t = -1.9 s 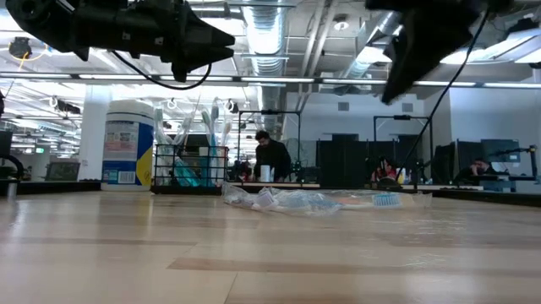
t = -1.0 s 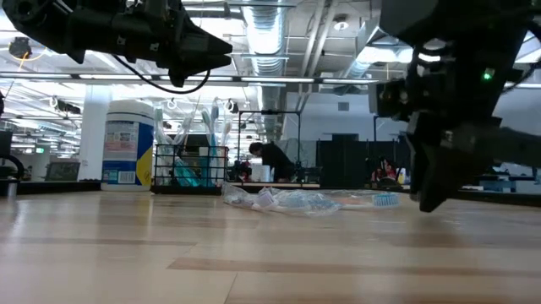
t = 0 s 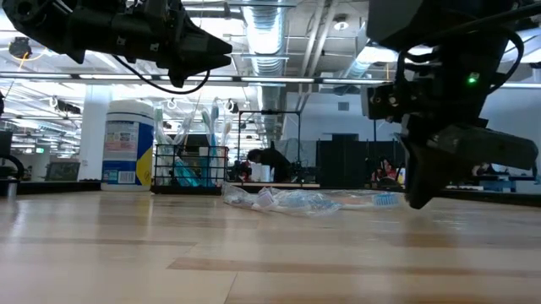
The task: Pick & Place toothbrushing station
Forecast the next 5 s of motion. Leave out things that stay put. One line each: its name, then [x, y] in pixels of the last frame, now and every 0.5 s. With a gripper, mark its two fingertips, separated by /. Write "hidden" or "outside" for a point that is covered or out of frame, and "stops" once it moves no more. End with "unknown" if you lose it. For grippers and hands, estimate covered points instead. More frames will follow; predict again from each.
wrapped teal toothbrush: [340, 201] [341, 194] [328, 167] [316, 140] [340, 136] [343, 117] [330, 87] [320, 63] [317, 60] [314, 56] [317, 54]
robot's left gripper: [231, 60]/[231, 50] [231, 60]/[231, 50] [231, 51]/[230, 40] [234, 3]/outside [287, 9]/[287, 0] [300, 23]/[300, 11] [301, 33]/[300, 20] [311, 44]/[308, 28] [316, 49]/[312, 21] [317, 39]/[313, 13] [321, 20]/outside
robot's right gripper: [414, 207]/[411, 203] [414, 200]/[414, 199] [390, 146]/[390, 146] [366, 88]/[366, 88] [358, 80]/[358, 80] [342, 37]/[342, 37] [335, 18]/[335, 18] [332, 14]/[332, 14] [330, 11]/[330, 11] [326, 8]/[326, 8] [325, 9]/[325, 9]

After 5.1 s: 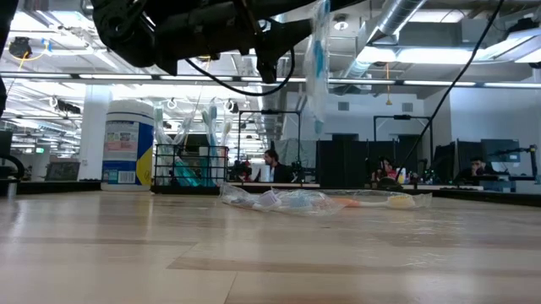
wrapped teal toothbrush: [318, 53] [321, 59] [324, 61] [321, 60] [320, 60] [320, 61] [276, 72] [235, 88] [216, 91] [205, 97] [199, 104]
robot's left gripper: [321, 20]/outside [326, 26]/[323, 4] [331, 28]/[328, 10] [329, 23]/[329, 21] [329, 22]/[329, 21] [328, 27]/[328, 26] [285, 36]/[285, 35] [235, 62]/[235, 61] [217, 67]/[217, 67] [206, 72]/[206, 71] [199, 76]/[200, 76]
robot's right gripper: [325, 9]/[325, 9] [324, 8]/[324, 8] [324, 9]/[324, 9] [326, 11]/[326, 11] [331, 16]/[330, 17] [347, 29]/[343, 32] [369, 51]/[365, 53] [366, 51]/[363, 53] stops

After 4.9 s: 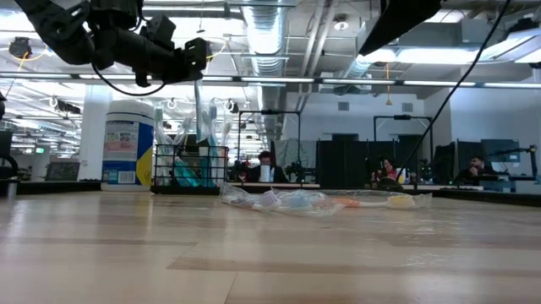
wrapped teal toothbrush: [199, 103] [205, 110] [208, 110] [212, 110] [216, 111] [216, 121] [217, 132] [218, 144] stops
robot's left gripper: [200, 76]/[200, 76] [204, 83]/[204, 83] [217, 86]/[217, 86] [219, 84]/[220, 84] [221, 84]/[221, 84] [218, 91]/[219, 91] [222, 119]/[222, 119] [221, 126]/[224, 125] [223, 123]/[228, 122] [222, 93]/[228, 92] [224, 77]/[229, 75]
robot's right gripper: [364, 53]/[362, 55] [361, 57]/[359, 59] [361, 58]/[359, 59] [361, 58]/[359, 60] [365, 71]/[363, 72] [366, 85]/[363, 84] [366, 85]/[363, 84] [366, 85]/[363, 84] [366, 85]/[364, 84] [366, 85]/[364, 84] [373, 122]/[370, 121]

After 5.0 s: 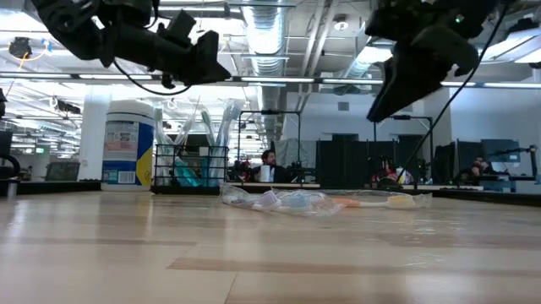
wrapped orange toothbrush: [362, 201] [362, 201] [362, 201] [357, 201] [350, 200] [334, 192] [311, 171] [310, 168] [310, 167] [311, 167] [307, 164]
robot's left gripper: [224, 77]/[229, 75] [241, 62]/[244, 59] [242, 59]/[244, 55] [242, 61]/[244, 57] [242, 62]/[244, 58] [245, 55]/[246, 49] [270, 44]/[269, 38] [330, 106]/[331, 106] [328, 124]/[330, 124] [343, 156]/[346, 159] [341, 160]/[342, 162]
robot's right gripper: [373, 122]/[370, 121] [398, 164]/[395, 162] [423, 181]/[418, 178] [425, 217]/[421, 210] [415, 208]/[415, 207] [398, 192]/[398, 192] [377, 153]/[377, 153] [378, 146]/[378, 146] stops

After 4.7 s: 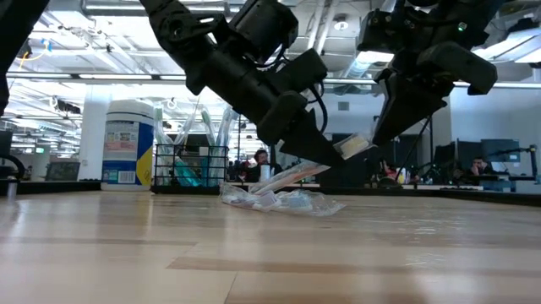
wrapped orange toothbrush: [311, 166] [304, 163] [298, 160] [263, 122] [229, 85] [202, 64] [187, 69] [172, 74] [165, 78] [167, 86] [175, 95]
wrapped purple toothbrush: [255, 199] [239, 201] [223, 202] stops
robot's left gripper: [340, 161]/[343, 164] [342, 160]/[342, 160] [339, 148]/[339, 149] [308, 123]/[308, 123] [276, 79]/[276, 79] [228, 38]/[228, 38] [206, 41]/[206, 41] [188, 52]/[188, 52] [179, 52]/[180, 52] [178, 59]/[179, 59] [194, 73]/[195, 73]
robot's right gripper: [376, 145]/[376, 145] [375, 144]/[375, 144] [373, 143]/[373, 143] [370, 139]/[370, 139] [368, 138]/[368, 138] [362, 136]/[362, 136] [361, 135]/[361, 135] [361, 135]/[361, 135] [356, 137]/[356, 137] [351, 140]/[351, 140] [351, 141]/[351, 141]

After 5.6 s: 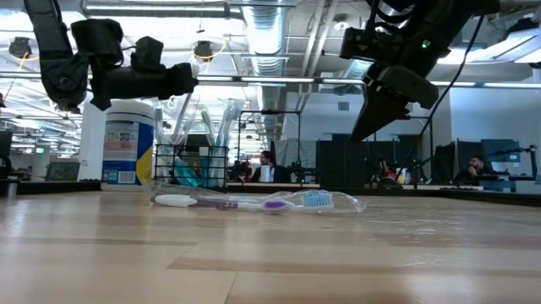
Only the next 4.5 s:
wrapped orange toothbrush: [184, 104] [183, 106] [182, 109] [180, 111] [177, 112] [173, 112] [172, 116] [172, 121] [176, 130] [178, 135]
robot's left gripper: [195, 82]/[197, 82] [193, 91]/[195, 91] [192, 92]/[193, 92] [191, 93]/[192, 92] [189, 93]/[191, 92] [182, 93]/[183, 92] [180, 95]/[181, 95] [179, 103]/[180, 103] [181, 113]/[181, 112] [184, 119]/[186, 119]

